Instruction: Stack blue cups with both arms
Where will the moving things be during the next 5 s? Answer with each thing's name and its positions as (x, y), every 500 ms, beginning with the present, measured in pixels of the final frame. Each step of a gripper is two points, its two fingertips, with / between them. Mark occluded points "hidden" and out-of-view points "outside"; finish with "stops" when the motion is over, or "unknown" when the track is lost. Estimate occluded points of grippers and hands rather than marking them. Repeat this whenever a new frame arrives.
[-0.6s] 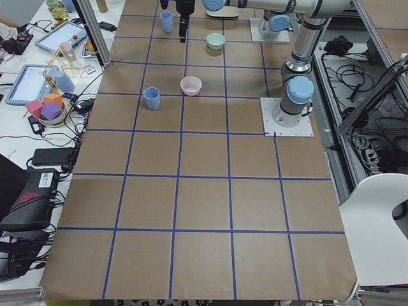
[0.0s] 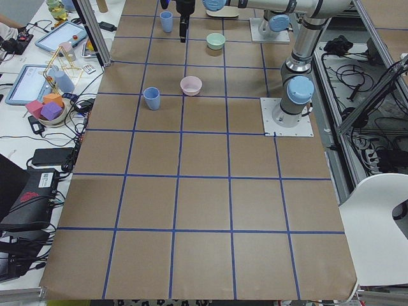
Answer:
blue cup: (152, 98) (152, 98) (152, 98) (152, 98) (152, 98) (152, 98) (152, 99) (157, 81) (165, 59) (168, 58) (171, 58)
right gripper: (183, 43)/(183, 40) (183, 43)/(183, 40) (184, 43)/(184, 40) (177, 51)/(178, 48) (168, 64)/(169, 60) (160, 76)/(161, 73) (154, 90)/(154, 86) (157, 77)/(157, 74) (164, 52)/(164, 50) (168, 48)/(168, 46) (171, 44)/(171, 41)

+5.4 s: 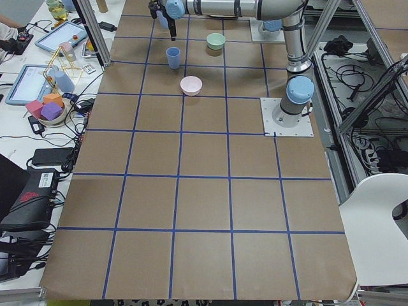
blue cup: (164, 18) (167, 25) (171, 32) (174, 37) (176, 42) (174, 43) (172, 44) (172, 46) (172, 49) stops
right gripper: (173, 41)/(173, 38) (181, 42)/(181, 39) (189, 44)/(189, 41) stops
left gripper: (164, 13)/(164, 11) (168, 19)/(168, 17) (172, 25)/(172, 23) (174, 31)/(174, 29) (176, 36)/(176, 34) (175, 37)/(175, 35) (173, 37)/(173, 36) (171, 34)/(171, 32) (169, 30)/(169, 27) (168, 26)/(168, 24) outside

